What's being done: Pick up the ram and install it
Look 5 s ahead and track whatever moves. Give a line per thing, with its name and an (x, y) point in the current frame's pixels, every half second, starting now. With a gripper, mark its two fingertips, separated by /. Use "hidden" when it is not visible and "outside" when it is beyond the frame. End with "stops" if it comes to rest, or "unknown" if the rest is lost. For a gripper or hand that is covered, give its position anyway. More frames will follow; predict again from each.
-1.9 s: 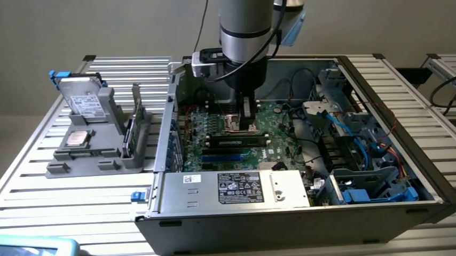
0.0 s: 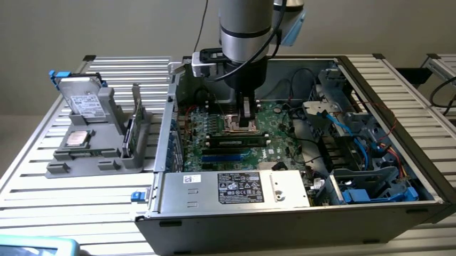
gripper: (243, 123)/(243, 126) (243, 125)/(243, 125) (247, 125)/(247, 126) (250, 124)/(250, 125) (248, 125)/(248, 125) (245, 126)/(245, 126) (247, 128)/(247, 129) (247, 131)/(247, 131) (246, 133)/(246, 133) (247, 135)/(247, 136) (245, 137)/(245, 137)

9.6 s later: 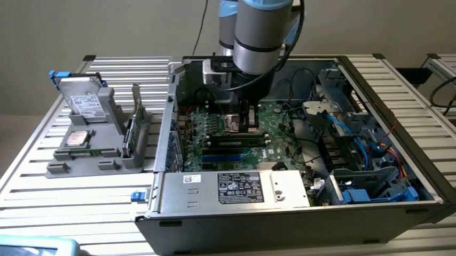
gripper: (243, 130)/(243, 130) (235, 130)/(235, 130) (231, 132)/(231, 132) (231, 135)/(231, 135) (231, 138)/(231, 138) (231, 139)/(231, 140) (231, 139)/(231, 139) (231, 133)/(231, 133) (231, 128)/(231, 128) (233, 124)/(233, 124) (239, 124)/(239, 124)

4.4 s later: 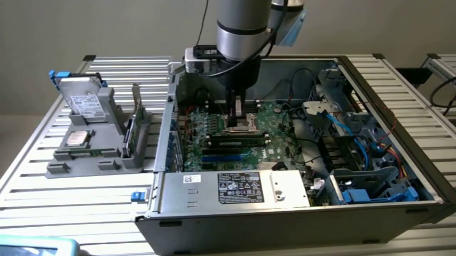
gripper: (232, 125)/(232, 125) (237, 124)/(237, 124) (243, 124)/(243, 124) (243, 124)/(243, 124) (243, 124)/(243, 124) (243, 124)/(243, 124) (243, 124)/(243, 124) (248, 123)/(248, 123) stops

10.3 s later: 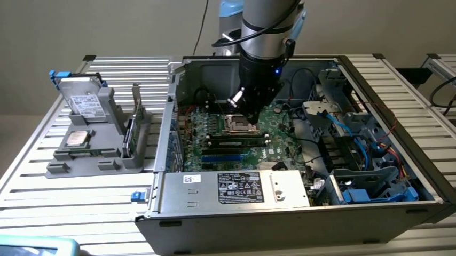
gripper: (252, 122)/(252, 122) (252, 122)/(252, 122) (253, 122)/(253, 122) (253, 122)/(253, 122) (254, 119)/(254, 119) (255, 114)/(255, 114) (256, 110)/(256, 110) (257, 106)/(256, 106) (257, 106)/(256, 106) (254, 106)/(254, 106) (252, 106)/(252, 106)

